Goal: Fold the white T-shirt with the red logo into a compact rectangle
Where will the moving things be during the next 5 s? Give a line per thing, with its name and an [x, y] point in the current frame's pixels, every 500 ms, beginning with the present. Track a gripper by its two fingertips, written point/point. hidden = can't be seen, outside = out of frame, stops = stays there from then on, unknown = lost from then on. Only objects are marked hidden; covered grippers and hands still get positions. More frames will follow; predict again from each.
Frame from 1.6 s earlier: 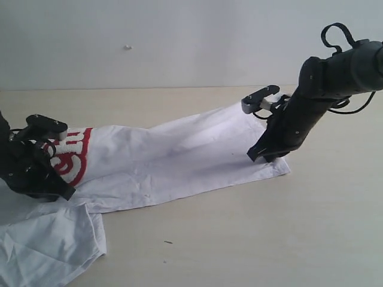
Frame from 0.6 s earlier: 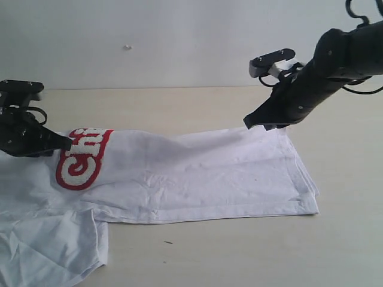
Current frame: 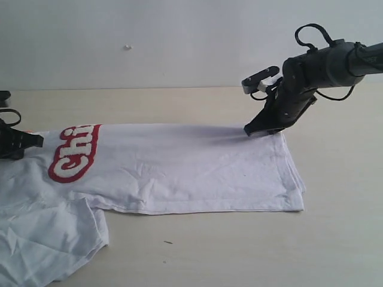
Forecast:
white T-shirt with red logo: [123, 182] [119, 181] [117, 179] [118, 177] [126, 175] [128, 176] [128, 176] [128, 176] [128, 176] [129, 177] [136, 176]
robot's left gripper: [34, 157]/[34, 157] [29, 132]/[30, 132] [47, 151]/[48, 151] [32, 148]/[32, 148] [28, 118]/[28, 118] [16, 127]/[17, 127] [65, 206]/[66, 206] [85, 250]/[102, 273] [99, 244]/[118, 269] [109, 254]/[114, 261] [81, 206]/[82, 210]
robot's right gripper: [271, 131]/[271, 131] [267, 104]/[267, 104] [247, 126]/[247, 126] [259, 123]/[259, 123] [276, 127]/[276, 127] [274, 98]/[274, 98] [307, 76]/[307, 76] [345, 61]/[345, 61] [332, 79]/[332, 79] [337, 56]/[337, 56] [335, 56]/[335, 56]

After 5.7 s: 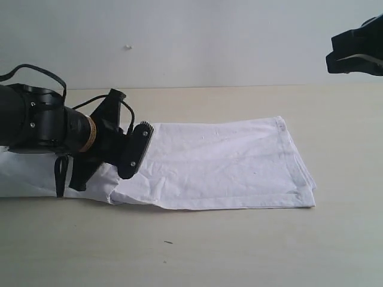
robot's left gripper: [139, 145]/[136, 151] [136, 117]/[132, 144] [96, 110]/[99, 113] [109, 158]/[110, 158] [124, 121]/[124, 121] [101, 109]/[101, 109] [129, 171]/[129, 171] [163, 180]/[163, 180] [165, 148]/[166, 148] outside/[27, 133] outside/[15, 157]
robot's right gripper: [327, 65]/[328, 65] [325, 64]/[325, 64] [333, 52]/[334, 52] [334, 51]/[335, 51] [333, 50]/[333, 50] [333, 50]/[333, 50] [363, 12]/[363, 12] [370, 8]/[370, 8] [370, 10]/[370, 10] [367, 19]/[368, 19] [380, 3]/[380, 3]

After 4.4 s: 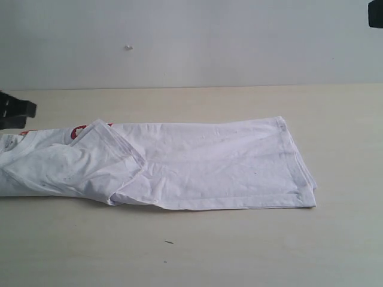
white T-shirt with red logo: [160, 166] [161, 166] [162, 166] [163, 166] [180, 161] [204, 157] [224, 155] [247, 158] [273, 165] [279, 166] [279, 166]
robot's left gripper: [35, 121]/[44, 121] outside/[11, 155] outside/[24, 163] [21, 169]/[27, 166] [61, 122]/[65, 120] [154, 77]/[159, 75] [241, 67]/[247, 65] [307, 78]/[314, 77] [346, 104]/[372, 106] [301, 81]/[334, 86] [243, 73]/[243, 73]
robot's right gripper: [368, 16]/[368, 16] [375, 8]/[375, 8] [381, 0]/[381, 0] [381, 1]/[381, 1] [380, 4]/[380, 4] [382, 5]/[382, 5] outside outside outside outside outside

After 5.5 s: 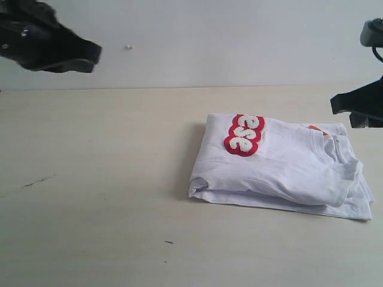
white T-shirt with red logo: [279, 166] [279, 166] [279, 166] [279, 166] [284, 162] [299, 158] [309, 162] [307, 163] [281, 167] [252, 172] [230, 176]
robot's left gripper: [111, 67]/[112, 67] [35, 42]/[36, 42] [34, 35]/[35, 35] [34, 33]/[35, 33] [35, 33]/[35, 33] [33, 30]/[34, 30] stops
robot's right gripper: [350, 121]/[366, 121] [363, 167]/outside [355, 168]/[377, 173] [333, 178]/[353, 183] [338, 163]/[340, 163] outside outside [338, 159]/[339, 159] [280, 176]/[280, 176] [236, 183]/[236, 183] [241, 158]/[241, 158]

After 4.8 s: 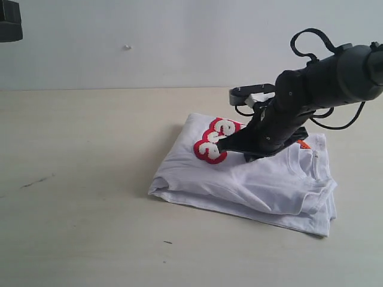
white T-shirt with red logo: [250, 173] [200, 180] [175, 186] [171, 187] stops
robot's left gripper: [36, 30]/[36, 30] [35, 28]/[35, 28] [35, 29]/[36, 29] [28, 21]/[28, 21] outside outside stops
robot's right gripper: [246, 157]/[246, 157] [204, 162]/[204, 162] [174, 174]/[174, 174] [170, 102]/[170, 102] [223, 43]/[223, 43] outside outside stops

